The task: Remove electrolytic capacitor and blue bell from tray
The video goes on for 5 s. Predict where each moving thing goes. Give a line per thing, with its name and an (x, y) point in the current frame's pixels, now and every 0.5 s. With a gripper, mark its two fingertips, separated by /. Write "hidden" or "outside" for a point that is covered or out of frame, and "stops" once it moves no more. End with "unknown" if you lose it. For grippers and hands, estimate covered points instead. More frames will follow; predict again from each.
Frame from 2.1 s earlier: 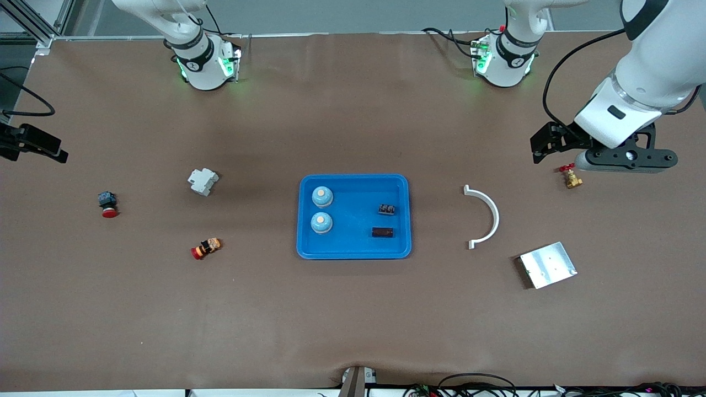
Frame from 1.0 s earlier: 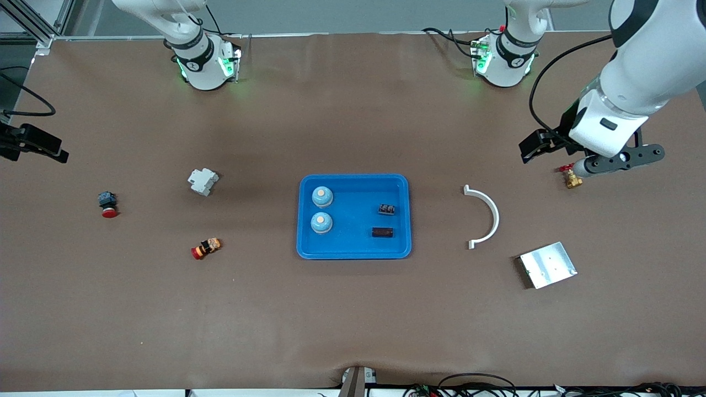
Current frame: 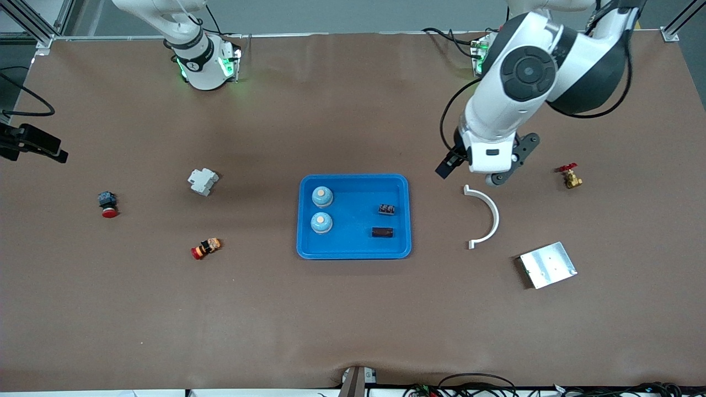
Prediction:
robot's left gripper: (445, 171)/(469, 144) (421, 186)/(436, 156) (408, 193)/(418, 164) (398, 201)/(405, 172) (392, 212)/(397, 184) (386, 217)/(390, 190) (384, 221)/(389, 195) (384, 224)/(389, 197) (384, 225)/(389, 199) (385, 220)/(388, 210) (380, 220)/(383, 211)
robot's right gripper: (20, 157)/(65, 159) (19, 157)/(64, 159) (18, 157)/(63, 159) (20, 157)/(65, 159) (77, 183)/(117, 186) (178, 199)/(213, 207) (239, 204)/(271, 212) (271, 203)/(302, 208) (301, 203)/(330, 205) (307, 201)/(335, 202) (309, 200)/(338, 200)

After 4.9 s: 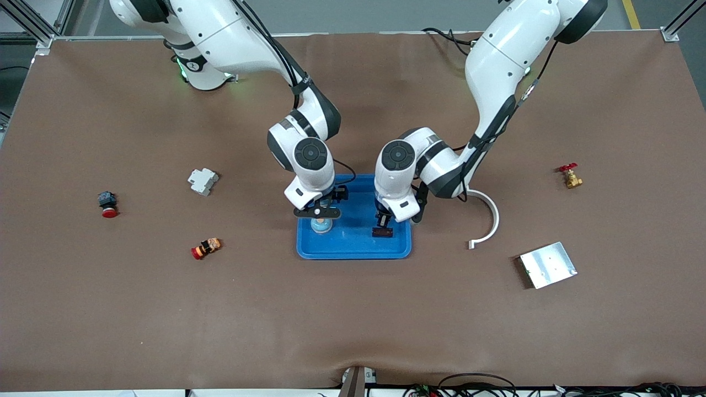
blue bell: hidden hidden hidden hidden hidden hidden (128, 192) (132, 185) (139, 172) (141, 170) hidden
robot's left gripper: (383, 221)/(386, 212) (378, 216)/(384, 208) (390, 212)/(399, 206) (411, 220)/(422, 217) (441, 218)/(452, 218) (450, 214)/(460, 215) (465, 219)/(475, 220) (465, 219)/(475, 221) (463, 219)/(473, 221) (458, 219)/(468, 221) (455, 219)/(468, 221)
robot's right gripper: (309, 199)/(337, 200) (310, 200)/(337, 200) (316, 201)/(334, 201) (303, 199)/(322, 199) (232, 201)/(254, 200) (146, 201)/(167, 199) (124, 198)/(143, 194) (123, 192)/(142, 188) (123, 191)/(149, 185) (123, 204)/(152, 195) (186, 217)/(216, 215)

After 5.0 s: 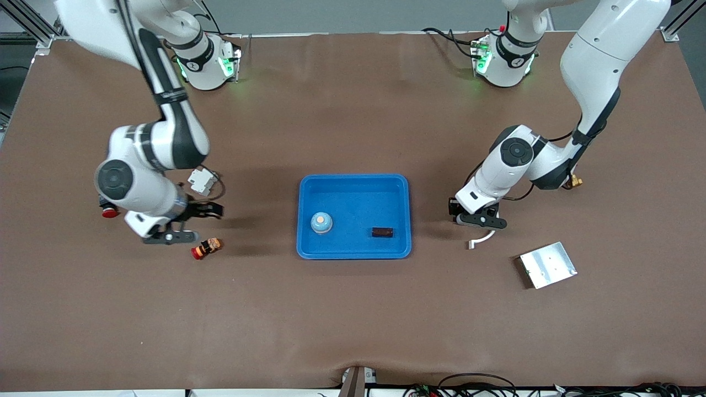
blue bell: (321, 223) (321, 223) (321, 223) (321, 223) (321, 223) (321, 223) (321, 224) (303, 225) (242, 220) (196, 222) (185, 225)
robot's left gripper: (455, 219)/(468, 221) (449, 221)/(477, 225) (444, 231)/(473, 229) (435, 242)/(454, 224) (410, 236)/(423, 213) (404, 248)/(413, 221) (397, 251)/(403, 223) (386, 253)/(390, 224) (384, 250)/(388, 222) (379, 246)/(384, 219) (378, 246)/(384, 219)
robot's right gripper: (186, 217)/(217, 216) (254, 222)/(284, 232) (302, 208)/(325, 227) (311, 213)/(328, 237) (317, 211)/(332, 234) (317, 212)/(333, 235) (319, 216)/(329, 232) (307, 218)/(319, 233) (230, 216)/(248, 226) (175, 219)/(194, 222) (177, 220)/(195, 222)

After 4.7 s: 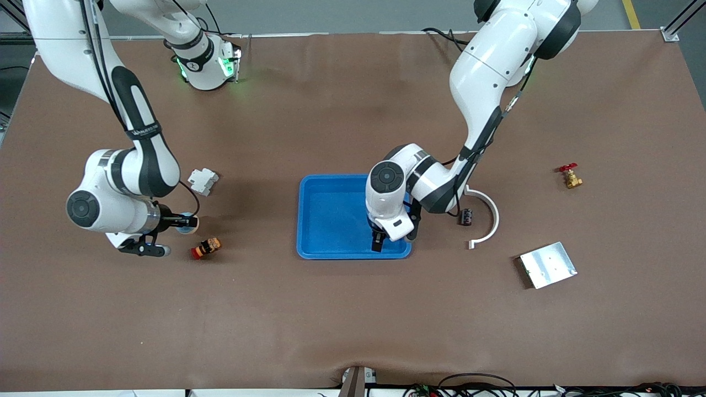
robot's left gripper: (378, 245)/(383, 218) (378, 246)/(384, 219) (375, 244)/(383, 217) (376, 243)/(383, 217) (376, 236)/(380, 225) (379, 235)/(382, 226) (379, 212)/(385, 205) (378, 211)/(386, 205) (392, 217)/(402, 214) (435, 217)/(446, 217) (471, 216)/(482, 217)
robot's right gripper: (176, 220)/(194, 222) (173, 220)/(192, 222) (171, 222)/(189, 225) (152, 227)/(181, 231) (99, 221)/(134, 225) (21, 170)/(63, 171) (32, 158)/(75, 162) (30, 159)/(73, 165) (31, 166)/(74, 172) (32, 168)/(77, 171) (41, 168)/(86, 170)

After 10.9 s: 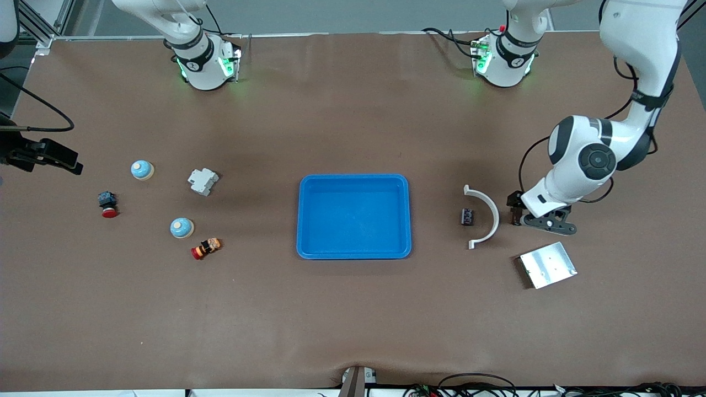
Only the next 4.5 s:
robot's left gripper: (514, 209)/(544, 216) (521, 215)/(556, 218) (531, 213)/(570, 214) (546, 203)/(588, 203) (556, 187)/(600, 190) (559, 174)/(602, 179) (555, 171)/(599, 176) (558, 164)/(601, 168) (557, 164)/(601, 168) (550, 164)/(594, 169)

